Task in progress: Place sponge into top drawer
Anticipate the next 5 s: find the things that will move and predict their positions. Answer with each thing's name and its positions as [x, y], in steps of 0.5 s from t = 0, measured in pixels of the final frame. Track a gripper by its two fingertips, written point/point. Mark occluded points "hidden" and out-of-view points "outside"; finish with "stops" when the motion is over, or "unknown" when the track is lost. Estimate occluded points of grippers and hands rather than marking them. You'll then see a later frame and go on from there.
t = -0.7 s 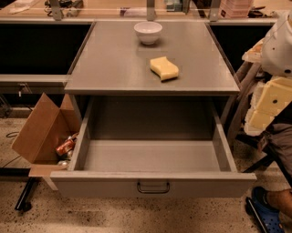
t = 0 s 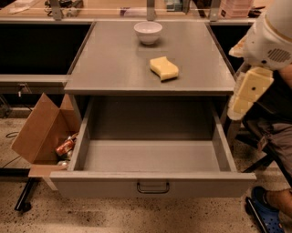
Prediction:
yellow sponge: [164, 69] [164, 69] [164, 69] [164, 69] [164, 69] [164, 69] [164, 68] [164, 68] [162, 68] [163, 71] [162, 81]
robot gripper with yellow fingers: [234, 117]/[230, 53] [207, 97]/[215, 49] [195, 88]/[207, 47] [188, 84]/[201, 47] [179, 81]/[193, 48] [173, 82]/[188, 53] [167, 81]/[179, 60] [163, 80]/[171, 65] [162, 79]/[167, 68] [169, 84]/[171, 71] [171, 94]/[172, 79]

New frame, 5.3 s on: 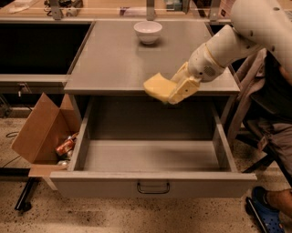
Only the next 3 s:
yellow sponge: [162, 88] [165, 117] [168, 135] [169, 135] [171, 135] [172, 136] [176, 143]
robot gripper with yellow fingers: [172, 101]/[172, 84] [177, 128]/[173, 111] [180, 146]/[175, 129] [179, 146]/[176, 131] [179, 146]/[177, 131] [181, 149]/[180, 125] [184, 156]/[186, 114]

